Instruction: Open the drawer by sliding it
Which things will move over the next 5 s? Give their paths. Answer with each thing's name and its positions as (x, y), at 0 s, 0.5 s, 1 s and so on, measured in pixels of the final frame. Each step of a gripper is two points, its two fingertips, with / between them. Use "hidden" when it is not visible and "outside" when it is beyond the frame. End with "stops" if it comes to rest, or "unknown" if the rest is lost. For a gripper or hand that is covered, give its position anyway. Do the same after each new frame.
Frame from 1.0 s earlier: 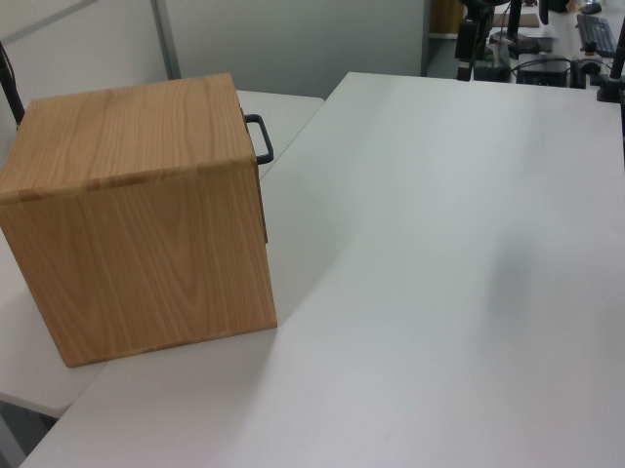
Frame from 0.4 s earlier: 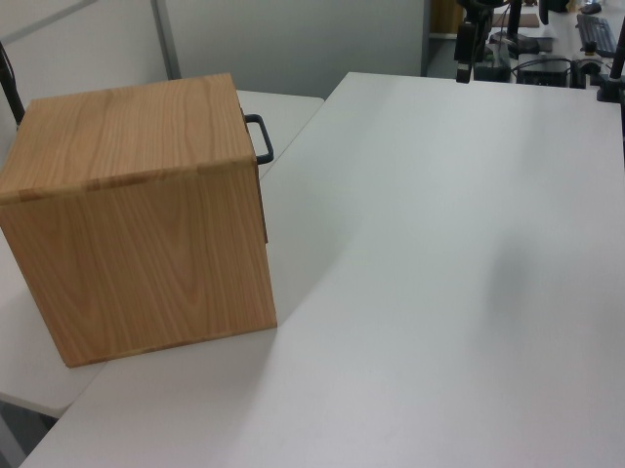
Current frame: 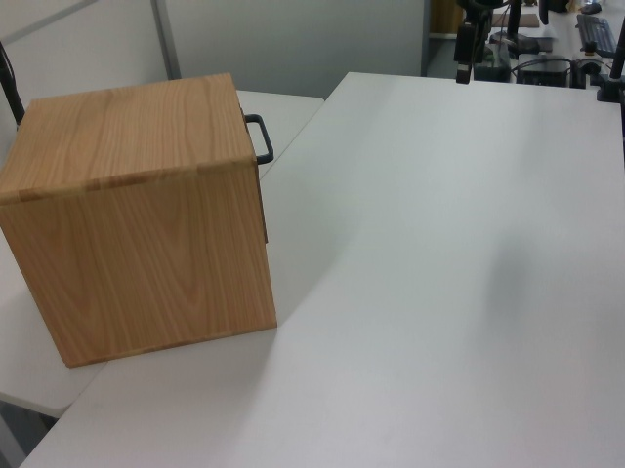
wooden drawer with black handle: (195, 167) (195, 167) (195, 167) (195, 167) (195, 167) (195, 167) (199, 166) (241, 160) (283, 156) (312, 155) (320, 153)
gripper: (475, 64)/(462, 83) (430, 73)/(404, 83) (331, 106)/(296, 88) (276, 135)/(257, 122) (266, 144)/(249, 132) (262, 149)/(254, 143) (263, 147)/(256, 143) (305, 142)/(298, 138) (357, 136)/(350, 135) (390, 137)/(383, 136) (427, 123)/(391, 119)

